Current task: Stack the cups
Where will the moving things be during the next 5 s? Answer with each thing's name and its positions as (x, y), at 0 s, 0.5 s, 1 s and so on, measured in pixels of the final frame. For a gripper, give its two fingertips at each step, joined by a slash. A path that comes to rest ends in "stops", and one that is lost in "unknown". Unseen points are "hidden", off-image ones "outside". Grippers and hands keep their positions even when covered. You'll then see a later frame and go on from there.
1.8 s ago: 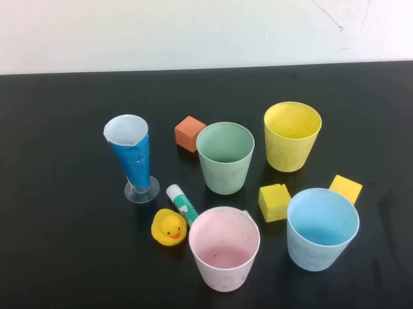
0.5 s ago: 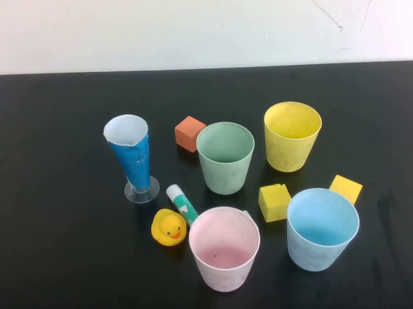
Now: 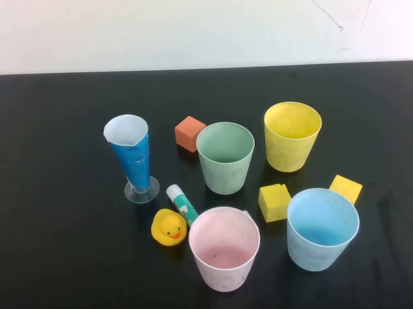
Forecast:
pink cup: (224, 248) (224, 248) (224, 248) (224, 248) (220, 247) (219, 241) (225, 220) (225, 173) (229, 124) (228, 134) (226, 143)
robot's left gripper: outside outside outside (112, 201)/(112, 201) (187, 192)/(204, 206) (204, 220)/(222, 232) (223, 222)/(225, 223) (189, 106)/(190, 107) (216, 113)/(217, 113) (213, 119)/(218, 122) (196, 71)/(199, 73)

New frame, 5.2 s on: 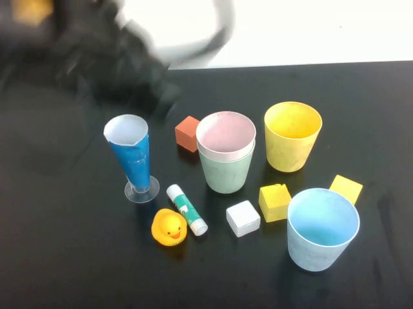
yellow cup: (292, 136) (292, 136) (292, 136) (292, 136) (305, 124) (355, 164) (365, 184) (349, 189) (334, 195) (312, 128) (273, 86)
light blue cup: (321, 229) (321, 229) (321, 229) (321, 229) (321, 229) (321, 229) (321, 225) (321, 218) (321, 211) (303, 141) (264, 98)
robot's left gripper: (158, 73)/(159, 73) (89, 256)/(90, 256) (79, 280)/(80, 280) (79, 279)/(79, 279) (79, 279)/(79, 279) (77, 278)/(77, 278) (74, 277)/(74, 278) (70, 291)/(70, 291) (60, 282)/(60, 282) (56, 282)/(56, 282) (55, 281)/(55, 281)
robot's right gripper: outside outside (365, 78)/(365, 78) (303, 109)/(318, 90) (304, 123)/(305, 122) (378, 111)/(379, 109) (346, 189)/(346, 186) (328, 195)/(332, 182) (312, 217)/(315, 206) (308, 75)/(310, 70) (246, 77)/(248, 74)

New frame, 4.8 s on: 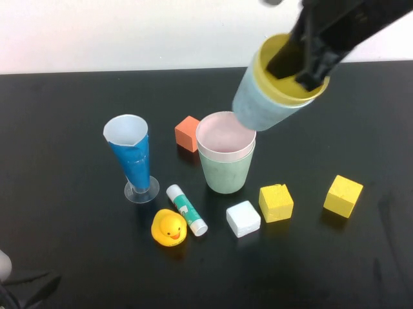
yellow cup: (285, 77) (254, 100) (241, 116) (229, 133) stops
light blue cup: (276, 89) (246, 111) (237, 127) (229, 142) stops
robot's left gripper: (56, 281)/(56, 281) (55, 280)/(55, 280) (51, 277)/(51, 277) (41, 269)/(41, 269) outside outside stops
robot's right gripper: (270, 72)/(272, 68) (243, 98)/(244, 94) (239, 108)/(244, 96) (245, 94)/(250, 85) (332, 93)/(334, 87) outside outside outside outside outside outside

